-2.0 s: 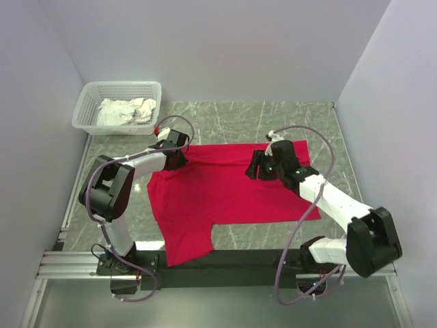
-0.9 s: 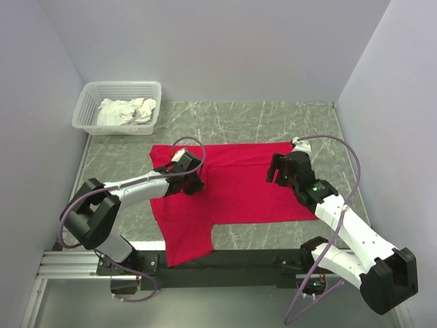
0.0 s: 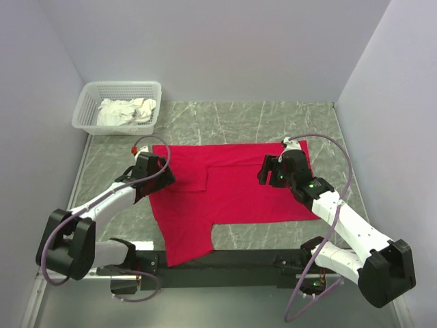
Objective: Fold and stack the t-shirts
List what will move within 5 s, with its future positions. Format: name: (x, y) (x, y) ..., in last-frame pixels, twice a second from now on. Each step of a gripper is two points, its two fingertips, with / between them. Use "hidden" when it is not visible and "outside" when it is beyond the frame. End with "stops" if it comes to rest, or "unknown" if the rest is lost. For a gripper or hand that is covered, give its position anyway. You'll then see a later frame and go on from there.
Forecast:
robot's left gripper: (159, 186)/(174, 179) (166, 183)/(178, 179) (171, 183)/(178, 180) (171, 189)/(175, 187) (171, 192)/(173, 191) (166, 196)/(170, 194) (185, 185)/(195, 183) (203, 189)/(209, 189) (203, 190)/(206, 190) (208, 186)/(208, 186) (208, 187)/(219, 187)

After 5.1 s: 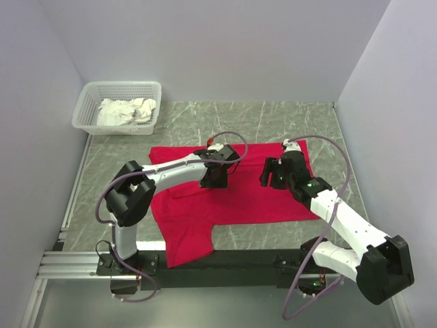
robot's left gripper: (207, 187)/(219, 187) (167, 150)/(172, 147) (165, 161)/(169, 159) (171, 161)/(177, 158) (170, 160)/(175, 157) (166, 157)/(176, 152) (155, 143)/(173, 134) (147, 205)/(162, 196) (153, 216)/(162, 211) (158, 216)/(160, 214) (161, 212)/(161, 212)
robot's right gripper: (261, 178)/(277, 179) (287, 149)/(295, 155) (299, 153)/(305, 160) (312, 152)/(317, 158) (298, 142)/(301, 146) (308, 141)/(310, 144) (307, 138)/(313, 144) (295, 185)/(304, 191) (299, 189)/(308, 195) (306, 193)/(313, 201) (310, 208)/(316, 215)

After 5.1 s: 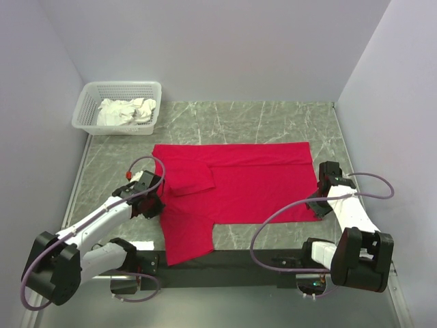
red t-shirt: (227, 192) (227, 192) (227, 192) (227, 189) (227, 186) (228, 178) (227, 176) stops
robot's left gripper: (161, 212)/(161, 212) (161, 211)/(161, 211) (159, 212)/(159, 212) (158, 207)/(158, 207) (154, 204)/(154, 204) (155, 191)/(155, 191) (154, 184)/(154, 184) (154, 184)/(154, 184) (144, 183)/(156, 175) (155, 204)/(171, 196) (164, 222)/(176, 216)
robot's right gripper: (310, 209)/(315, 216) (312, 214)/(315, 218) (312, 216)/(312, 216) (314, 212)/(314, 212) (318, 199)/(318, 199) (317, 185)/(317, 185) (314, 177)/(314, 177) (310, 177)/(310, 177) (304, 168)/(312, 174) (254, 178)/(264, 181) (203, 211)/(213, 213)

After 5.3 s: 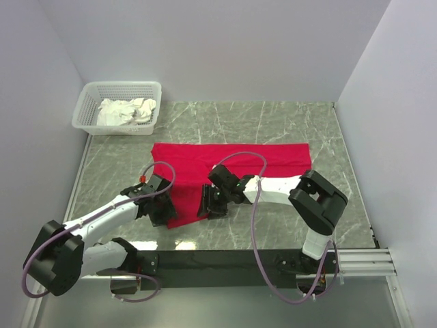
red t-shirt: (226, 175) (226, 174) (228, 171) (230, 169) stops
robot's left gripper: (167, 223)/(176, 218) (173, 221)/(173, 221) (175, 192)/(175, 192) (177, 162)/(177, 162) (179, 152)/(179, 152) (180, 149)/(180, 149) (180, 154)/(180, 154) (165, 156)/(181, 151) (160, 186)/(163, 185) (150, 190)/(153, 189) (142, 180)/(158, 175)
robot's right gripper: (198, 216)/(207, 217) (206, 214)/(208, 214) (200, 197)/(200, 197) (207, 168)/(207, 168) (209, 160)/(209, 160) (212, 158)/(212, 158) (210, 153)/(210, 153) (219, 153)/(226, 154) (233, 184)/(238, 184) (252, 183)/(257, 184) (257, 182)/(262, 183)

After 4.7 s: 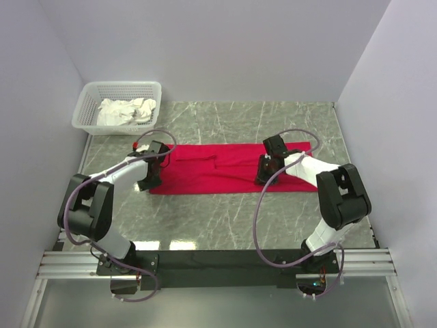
red t-shirt: (233, 169) (233, 169) (233, 169) (232, 169) (231, 170) (229, 170) (227, 171) (227, 171) (228, 176) (230, 191) (228, 195)
robot's left gripper: (144, 189)/(151, 187) (161, 174)/(175, 169) (176, 185)/(185, 183) (175, 187)/(183, 184) (161, 189)/(173, 183) (158, 190)/(164, 186) (149, 192)/(160, 183) (167, 167)/(179, 160) (172, 168)/(182, 163) (184, 149)/(197, 147) (200, 134)/(213, 134)
robot's right gripper: (256, 183)/(260, 184) (247, 181)/(252, 182) (238, 182)/(243, 182) (250, 155)/(254, 156) (286, 167)/(290, 169) (296, 182)/(299, 184) (300, 181)/(304, 184) (259, 157)/(265, 157) (258, 174)/(262, 174) (246, 210)/(250, 209) (228, 222)/(231, 221)

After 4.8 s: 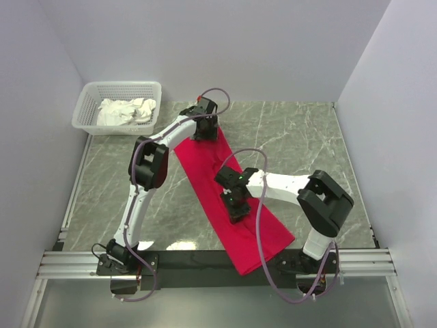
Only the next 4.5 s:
red t-shirt: (231, 200) (223, 186) (223, 186) (222, 185) (219, 177) (211, 165) stops
robot's left gripper: (199, 140)/(212, 141) (195, 128)/(211, 127) (192, 120)/(203, 116) (198, 154)/(207, 151) (198, 147)/(206, 145) (190, 135)/(206, 131) (189, 153)/(207, 146) (185, 223)/(201, 216) (191, 230)/(203, 226) (197, 233)/(198, 232)
robot's right gripper: (232, 223)/(236, 222) (218, 208)/(223, 206) (235, 224)/(242, 221) (225, 234)/(231, 231) (223, 228)/(229, 225) (226, 205)/(236, 202) (252, 203)/(261, 204) (249, 212)/(257, 213) (250, 214)/(257, 215) (251, 218)/(252, 218)

